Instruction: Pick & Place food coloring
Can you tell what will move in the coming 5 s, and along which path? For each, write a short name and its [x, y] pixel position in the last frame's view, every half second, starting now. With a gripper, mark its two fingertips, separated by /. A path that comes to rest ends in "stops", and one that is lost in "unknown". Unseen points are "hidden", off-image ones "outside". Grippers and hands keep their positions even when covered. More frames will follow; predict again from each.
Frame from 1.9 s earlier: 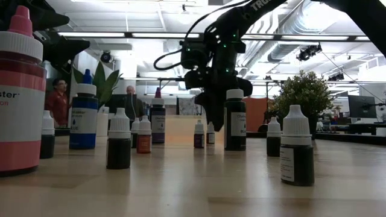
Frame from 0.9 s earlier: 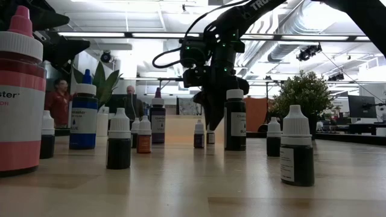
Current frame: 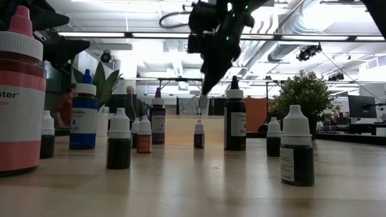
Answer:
small dropper bottle with white label: [204, 98] [185, 56] [190, 55] [195, 54] hidden hidden hidden hidden hidden hidden hidden
robot's right gripper: [203, 92]/[202, 93] [184, 49]/[184, 52] [176, 26]/[176, 28] [190, 39]/[191, 40] [204, 79]/[205, 79] [213, 112]/[214, 112] [219, 117]/[220, 117] [220, 117]/[221, 117] [221, 121]/[223, 121] [224, 126]/[226, 126] [225, 127]/[227, 127]

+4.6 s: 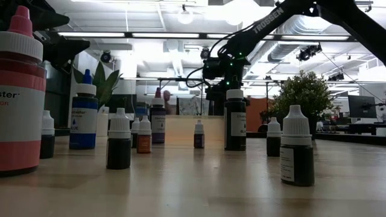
robot's right gripper: [224, 127]/[226, 127] [225, 127]/[227, 127] [223, 126]/[227, 127] [216, 112]/[219, 113] [197, 79]/[199, 81] [191, 52]/[190, 56] [204, 37]/[202, 44] [213, 4]/[207, 15] [237, 2]/[237, 16] outside/[302, 17] outside/[351, 58]

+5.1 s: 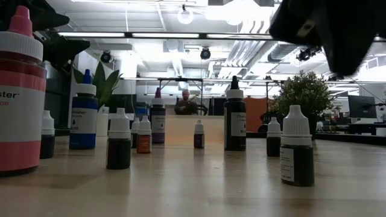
small dark bottle with white cap: [297, 146] [297, 146] [297, 146] [297, 146] [297, 146] [296, 146] [295, 146] [287, 139] [274, 113] hidden [179, 2]
robot's right gripper: outside/[349, 77] [326, 87]/[296, 96] [331, 113]/[298, 120] [313, 116]/[280, 122] [316, 113]/[279, 119] [319, 117]/[280, 121] [305, 138]/[270, 138] [296, 139]/[282, 139] [268, 75]/[259, 80] outside [179, 2]/[179, 5]

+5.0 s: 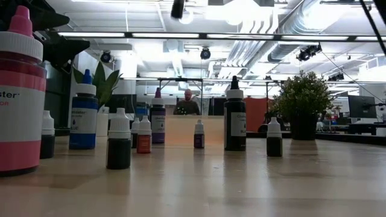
small dark bottle with white cap: [179, 2] [194, 55] [216, 90] [220, 115] hidden hidden hidden hidden hidden hidden hidden
robot's right gripper: [179, 2]/[179, 5] [192, 53]/[194, 54] [216, 93]/[218, 93] [221, 114]/[223, 114] [220, 118]/[223, 118] [221, 123]/[224, 124] [222, 126]/[225, 126] [221, 126]/[226, 126] [221, 123]/[226, 124] [221, 102]/[226, 103] [218, 65]/[221, 67]

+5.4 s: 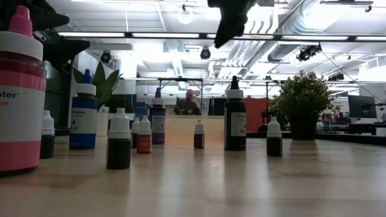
robot's right gripper: [215, 43]/[215, 46] [235, 26]/[229, 32] [230, 33]/[220, 39] [172, 67]/[164, 71] [142, 99]/[136, 101] [132, 114]/[129, 115] [133, 113]/[129, 115] [123, 125]/[121, 125] [119, 124]/[117, 124] [118, 127]/[116, 127] [110, 137]/[110, 136]

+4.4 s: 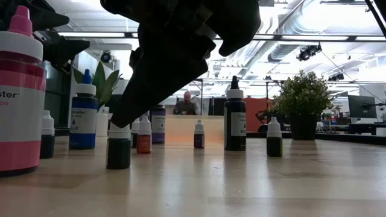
small dark bottle with white cap: [119, 139] [117, 139] [117, 139] [117, 127] [137, 92] [162, 51] [182, 86] [194, 107] hidden hidden hidden
robot's right gripper: [119, 124]/[117, 125] [111, 137]/[110, 136] [110, 137]/[110, 137] [110, 133]/[110, 133] [126, 31]/[128, 34] [159, 51]/[160, 53] [183, 81]/[184, 81] [195, 116]/[197, 117] [207, 118]/[210, 118] [209, 122]/[212, 122] [211, 128]/[214, 128]

